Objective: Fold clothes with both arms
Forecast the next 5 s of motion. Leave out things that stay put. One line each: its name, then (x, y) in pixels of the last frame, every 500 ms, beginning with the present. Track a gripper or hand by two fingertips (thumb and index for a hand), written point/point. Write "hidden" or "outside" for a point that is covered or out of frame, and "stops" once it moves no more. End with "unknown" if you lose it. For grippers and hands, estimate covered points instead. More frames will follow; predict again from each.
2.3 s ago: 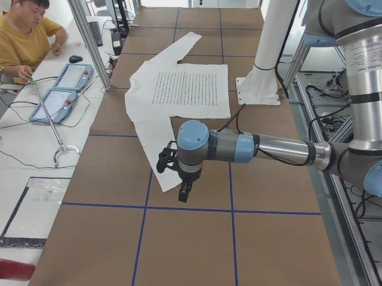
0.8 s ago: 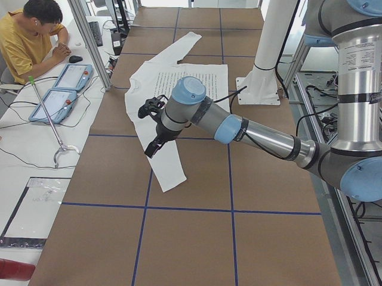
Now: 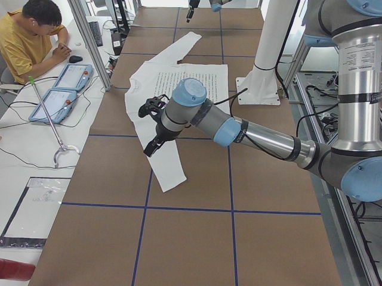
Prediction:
human hand on the left: (63, 45)/(70, 50) (61, 46)/(68, 50) (59, 47)/(66, 51) (59, 47)/(65, 51) (60, 47)/(65, 51) (44, 40)/(47, 46) (41, 46)/(44, 51) (39, 53)/(42, 57) (36, 53)/(40, 56) (34, 52)/(37, 56) (32, 51)/(35, 55)
human hand on the right: (58, 45)/(63, 49) (56, 45)/(61, 49) (54, 46)/(60, 49) (57, 45)/(65, 47) (67, 44)/(76, 43) outside outside (37, 52)/(43, 54) (38, 53)/(44, 55) stops
robot's left gripper: (148, 155)/(164, 141) (152, 153)/(167, 138) (152, 152)/(167, 138) (152, 153)/(168, 138) (153, 152)/(168, 138) (154, 153)/(169, 138) (154, 154)/(169, 139) (154, 154)/(169, 139) (154, 156)/(169, 141) (156, 159)/(170, 143) (157, 161)/(171, 146)
robot's right gripper: (187, 23)/(187, 19) (188, 31)/(188, 28) (190, 35)/(190, 31) (191, 35)/(190, 32) (191, 35)/(191, 33) (190, 34)/(190, 34) (186, 26)/(186, 26) (173, 19)/(173, 19) (157, 29)/(157, 29) (147, 62)/(147, 62) (154, 83)/(155, 83)

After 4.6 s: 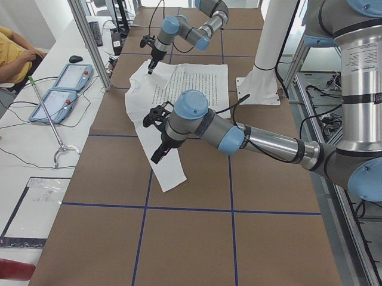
human hand on the left: (33, 51)/(36, 55) (32, 51)/(35, 55) (32, 50)/(35, 54) (34, 53)/(37, 56) (37, 56)/(40, 59) (37, 56)/(41, 59) (31, 50)/(35, 53) (27, 48)/(31, 51) (26, 50)/(31, 53) (37, 47)/(42, 51) (48, 43)/(53, 48)
human hand on the right: (39, 54)/(45, 57) (39, 53)/(46, 56) (38, 53)/(46, 55) (37, 52)/(44, 55) (35, 51)/(42, 55) (34, 50)/(40, 55) (31, 49)/(38, 54) (29, 49)/(35, 53) (27, 48)/(31, 52) (35, 45)/(40, 49) (44, 42)/(50, 45)
robot's left gripper: (156, 160)/(170, 144) (157, 162)/(171, 146) (157, 162)/(171, 146) (152, 158)/(167, 143) (152, 157)/(168, 143) (158, 167)/(173, 155) (167, 176)/(181, 165) (175, 179)/(188, 169) (176, 182)/(188, 172) stops
robot's right gripper: (149, 72)/(149, 72) (155, 84)/(155, 84) (148, 84)/(152, 78) (143, 73)/(148, 65) (149, 51)/(153, 44) (166, 26)/(165, 20) (177, 15)/(175, 10) (180, 14)/(177, 9) stops

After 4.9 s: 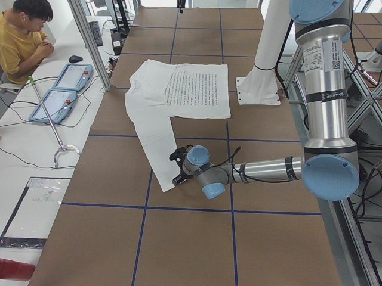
white long-sleeved printed shirt: (170, 104) (170, 104) (171, 102) (171, 100) (172, 98) (174, 95) (176, 92) stops
human hand on the left: (48, 44)/(53, 48) (48, 43)/(53, 47) (47, 45)/(52, 48) (47, 47)/(51, 51) (46, 50)/(50, 53) (33, 37)/(37, 39) (19, 23)/(24, 21) (29, 28)/(34, 28) (39, 33)/(45, 35) (49, 39)/(55, 42) (48, 40)/(54, 43)
robot's left gripper: (177, 183)/(188, 175) (177, 183)/(187, 175) (181, 179)/(182, 178) (179, 167)/(179, 167) (162, 134)/(162, 134) (144, 95)/(144, 95) (146, 61)/(146, 61) (167, 53)/(167, 53) (175, 61)/(176, 57) (172, 68)/(179, 57) (154, 80)/(165, 72)
robot's right gripper: (181, 14)/(178, 10) (181, 14)/(178, 10) (181, 14)/(178, 10) (181, 14)/(178, 10) (181, 14)/(178, 10) (181, 14)/(178, 10) (181, 14)/(178, 10) (181, 14)/(178, 10) (181, 14)/(178, 10) (175, 21)/(174, 16) (170, 48)/(170, 42)

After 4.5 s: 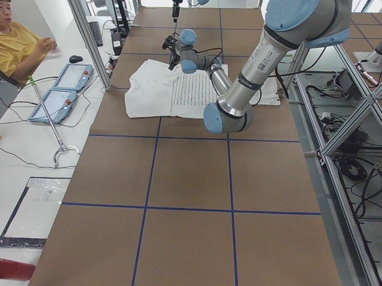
robot's left gripper: (172, 68)/(179, 58) (154, 81)/(165, 72) (141, 98)/(155, 91) (141, 100)/(155, 93) (142, 100)/(157, 92) (143, 99)/(157, 91) (143, 99)/(157, 91) (143, 99)/(157, 91) (144, 100)/(158, 92) (144, 100)/(158, 92) (153, 101)/(165, 92)
robot's right gripper: (175, 21)/(174, 17) (170, 49)/(170, 42) (167, 71)/(169, 63) (165, 83)/(167, 73) (166, 86)/(168, 77) (167, 87)/(168, 78) (167, 84)/(167, 81) (164, 75)/(164, 75) (163, 67)/(163, 66) (161, 69)/(160, 61) (169, 60)/(169, 52)

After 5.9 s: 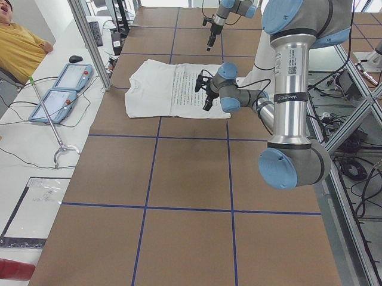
human hand on the left: (47, 43)/(52, 47) (46, 43)/(52, 47) (46, 43)/(51, 47) (45, 43)/(50, 47) (43, 43)/(49, 47) (44, 43)/(49, 47) (44, 44)/(50, 47) (44, 44)/(50, 47) (43, 39)/(50, 44) (43, 29)/(49, 33) (46, 32)/(52, 37)
robot's left gripper: (203, 109)/(207, 95) (219, 118)/(220, 105) (222, 119)/(222, 107) (226, 119)/(226, 108) (227, 118)/(227, 110) (228, 118)/(228, 110) (228, 115)/(228, 113) (228, 107)/(228, 106) (229, 98)/(229, 98) stops
robot's right gripper: (207, 52)/(208, 46) (211, 52)/(211, 47) (211, 53)/(211, 47) (211, 53)/(211, 47) (211, 53)/(211, 47) (211, 53)/(212, 48) (211, 53)/(212, 48) (213, 54)/(214, 49) (218, 59)/(219, 54) (220, 63)/(221, 58) (222, 66)/(222, 61)

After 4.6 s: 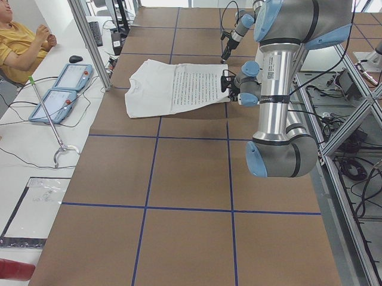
white long-sleeved printed shirt: (176, 88) (176, 88) (176, 88) (176, 88) (176, 88) (178, 88) (182, 86) (186, 85) (186, 85) (180, 87) (174, 88)
human hand on the left: (42, 26)/(48, 30) (48, 35)/(54, 39) (52, 41)/(58, 45) stops
robot's left gripper: (229, 97)/(229, 97) (229, 97)/(229, 97) (229, 97)/(229, 97) (229, 97)/(229, 97) (229, 97)/(229, 97) (229, 97)/(229, 97) (229, 96)/(229, 96) (234, 85)/(234, 85) (236, 71)/(236, 70) (210, 71)/(210, 71) (177, 78)/(177, 78)
robot's right gripper: (221, 64)/(221, 59) (222, 66)/(222, 62) (222, 67)/(222, 63) (223, 68)/(223, 64) (224, 68)/(224, 64) (224, 68)/(224, 65) (224, 66)/(224, 66) (228, 50)/(228, 49) (225, 34)/(225, 34) (203, 33)/(203, 33) (180, 33)/(180, 33)

